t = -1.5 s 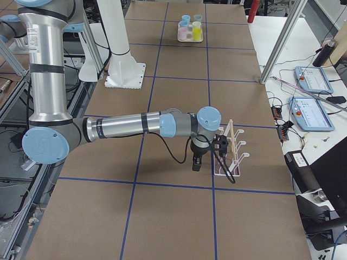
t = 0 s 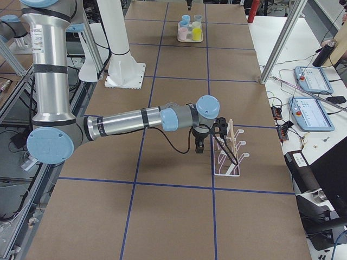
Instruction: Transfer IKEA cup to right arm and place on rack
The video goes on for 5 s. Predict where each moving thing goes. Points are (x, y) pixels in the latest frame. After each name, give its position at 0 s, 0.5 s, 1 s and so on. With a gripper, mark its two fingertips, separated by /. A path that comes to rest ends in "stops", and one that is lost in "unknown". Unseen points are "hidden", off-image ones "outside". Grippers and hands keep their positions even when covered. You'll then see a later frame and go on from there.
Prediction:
light blue cup: (186, 20) (186, 20) (186, 20) (186, 20) (186, 20) (189, 14) (191, 8) (199, 9) (203, 12) (204, 17) (205, 21)
robot's left gripper: (190, 7)/(189, 10) (189, 9)/(188, 12) (187, 14)/(185, 17) (186, 16)/(184, 19) (186, 18)/(186, 18) (188, 11)/(188, 11) (191, 5)/(191, 5) (199, 4)/(199, 4) (204, 19)/(204, 19) (203, 27)/(204, 27) (203, 26)/(203, 25)
robot's right gripper: (196, 133)/(197, 150) (196, 131)/(197, 148) (196, 131)/(197, 147) (196, 130)/(197, 147) (196, 129)/(197, 146) (196, 127)/(197, 143) (196, 121)/(197, 137) (198, 102)/(197, 117) (203, 77)/(200, 90) (206, 55)/(199, 68) (206, 40)/(198, 52)

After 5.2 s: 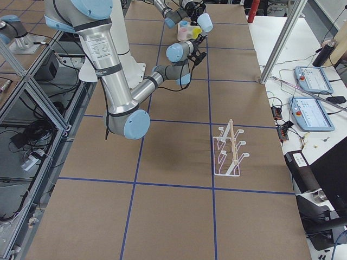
light blue cup: (205, 23) (203, 24) (202, 26) (200, 30) (198, 33) (197, 36) (196, 37) (199, 48) (204, 68) (212, 90) (221, 113)
robot's left gripper: (202, 26)/(202, 26) (200, 28)/(200, 27) (199, 33)/(199, 33) (198, 36)/(199, 36) (196, 38)/(196, 38) (194, 40)/(194, 39) (193, 40)/(193, 40) (191, 43)/(196, 34) (192, 42)/(197, 32) (193, 45)/(198, 36) (193, 46)/(198, 37)
robot's right gripper: (206, 36)/(197, 48) (206, 34)/(196, 43) (204, 34)/(195, 44) (203, 34)/(194, 44) (203, 36)/(194, 46) (203, 36)/(195, 46) (202, 37)/(196, 44) (203, 39)/(197, 46) (207, 61)/(202, 70) (220, 93)/(217, 104) (225, 112)/(223, 123)

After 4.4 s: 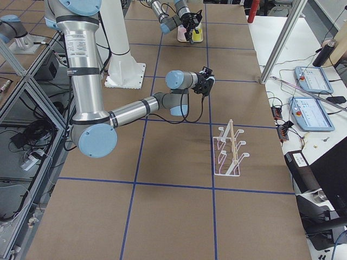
light blue cup: (208, 82) (220, 109) (220, 116) (219, 120) (219, 123) (219, 125) (221, 129) (219, 131) (218, 133) stops
robot's left gripper: (193, 44)/(198, 34) (193, 46)/(198, 37) (193, 46)/(198, 37) (193, 46)/(198, 37) (193, 46)/(198, 37) (193, 46)/(198, 37) (193, 45)/(198, 37) (193, 45)/(198, 36) (195, 44)/(198, 36) (198, 35)/(199, 32) (205, 15)/(201, 20)
robot's right gripper: (216, 84)/(213, 95) (225, 109)/(223, 120) (224, 116)/(223, 127) (223, 116)/(221, 127) (223, 118)/(222, 128) (224, 120)/(223, 131) (226, 123)/(225, 133) (225, 124)/(224, 134) (223, 121)/(222, 136) (219, 110)/(218, 125) (211, 97)/(209, 113)

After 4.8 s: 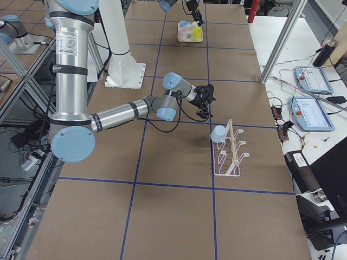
grey cup: (198, 19) (198, 19) (198, 19) (198, 19) (198, 19) (198, 19) (198, 19) (198, 18) (200, 13) (201, 7) (201, 7)
robot's left gripper: (202, 25)/(200, 26) (207, 7)/(202, 12) outside/(206, 5) (207, 4)/(204, 9) (201, 9)/(198, 12) (199, 11)/(197, 14) (199, 13)/(197, 16) (198, 15)/(196, 18) (198, 16)/(198, 16) (202, 3)/(202, 3) outside
robot's right gripper: (215, 101)/(212, 116) (209, 96)/(206, 111) (207, 95)/(204, 110) (205, 93)/(203, 108) (205, 92)/(202, 107) (204, 92)/(201, 106) (203, 92)/(201, 106) (203, 92)/(201, 106) (203, 92)/(201, 106) (204, 90)/(202, 105) (204, 86)/(202, 100)

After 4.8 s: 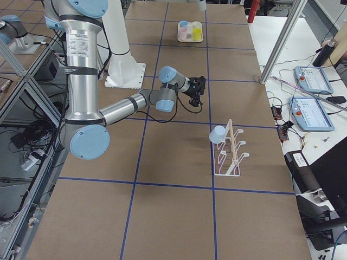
grey cup: (202, 4) (201, 11) (201, 17) (200, 24) (199, 26) (198, 27) (198, 31) stops
robot's left gripper: outside outside (201, 15)/(201, 15) (198, 26)/(198, 26) (195, 27)/(195, 27) (195, 31)/(195, 30) (194, 33)/(194, 33) (194, 33)/(194, 33) (193, 34)/(193, 34) stops
robot's right gripper: (204, 88)/(202, 103) (203, 78)/(200, 93) (199, 60)/(193, 75) (197, 43)/(189, 56) (196, 32)/(187, 45) (199, 29)/(189, 41) (201, 29)/(191, 41) (201, 29)/(192, 41) stops

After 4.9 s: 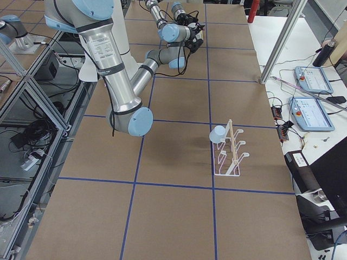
grey cup: (197, 32) (197, 33) (198, 34) (200, 40) (207, 67) (215, 94) (216, 110) (216, 125) (218, 135) (221, 137) (225, 139)
robot's left gripper: (191, 35)/(191, 35) (191, 35)/(191, 35) (190, 39)/(194, 30) (193, 38)/(197, 27) stops
robot's right gripper: (203, 29)/(194, 41) (202, 31)/(195, 39) (202, 30)/(195, 39) (204, 33)/(198, 42) (214, 52)/(208, 62) (222, 90)/(218, 102) (221, 116)/(220, 126) (223, 125)/(222, 135) (226, 130)/(225, 140) (232, 131)/(230, 141) (234, 134)/(232, 144)

